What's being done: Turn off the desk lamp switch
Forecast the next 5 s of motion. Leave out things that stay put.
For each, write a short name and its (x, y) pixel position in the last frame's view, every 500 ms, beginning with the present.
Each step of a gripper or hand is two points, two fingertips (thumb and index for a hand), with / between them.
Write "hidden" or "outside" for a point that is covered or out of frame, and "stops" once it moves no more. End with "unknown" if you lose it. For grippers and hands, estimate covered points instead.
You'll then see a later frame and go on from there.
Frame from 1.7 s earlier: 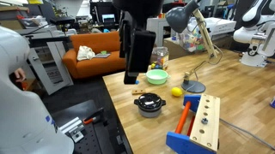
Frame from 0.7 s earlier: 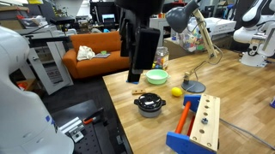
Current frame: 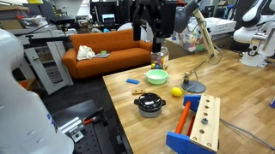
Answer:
human hand: outside outside (23, 56)/(27, 61) outside outside outside (20, 67)/(30, 69) (20, 71)/(35, 72) (19, 65)/(24, 68) (19, 69)/(29, 73) (20, 73)/(32, 78)
gripper: (156, 52)/(138, 42) (158, 52)/(139, 42) (162, 41)/(146, 35) (175, 43)/(161, 38) (177, 43)/(163, 38) (180, 42)/(164, 39) (194, 49)/(175, 47) (202, 55)/(182, 53) (202, 55)/(182, 53) (208, 62)/(189, 59) (206, 72)/(194, 70)

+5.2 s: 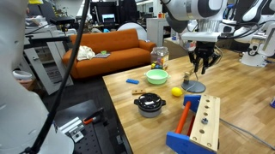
human hand: (21, 74)/(33, 80) (22, 78)/(33, 85) (23, 81)/(35, 87) (18, 74)/(23, 78) (19, 72)/(26, 77) (22, 73)/(34, 78) (23, 75)/(36, 80) (24, 78)/(36, 84) (25, 79)/(37, 85) (25, 81)/(37, 87) outside
gripper: (203, 74)/(196, 72) (200, 80)/(200, 80) (203, 83)/(203, 83) (204, 85)/(204, 85) (204, 84)/(204, 84) (201, 91)/(201, 91) (199, 98)/(199, 98) (198, 100)/(198, 100) (199, 103)/(199, 103) stops

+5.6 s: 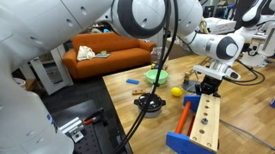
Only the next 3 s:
gripper: (199, 106)/(199, 106) (204, 101)/(204, 100) (208, 91)/(208, 90) (205, 80)/(205, 80) (197, 75)/(196, 75) (176, 76)/(176, 76) (155, 76)/(155, 76)

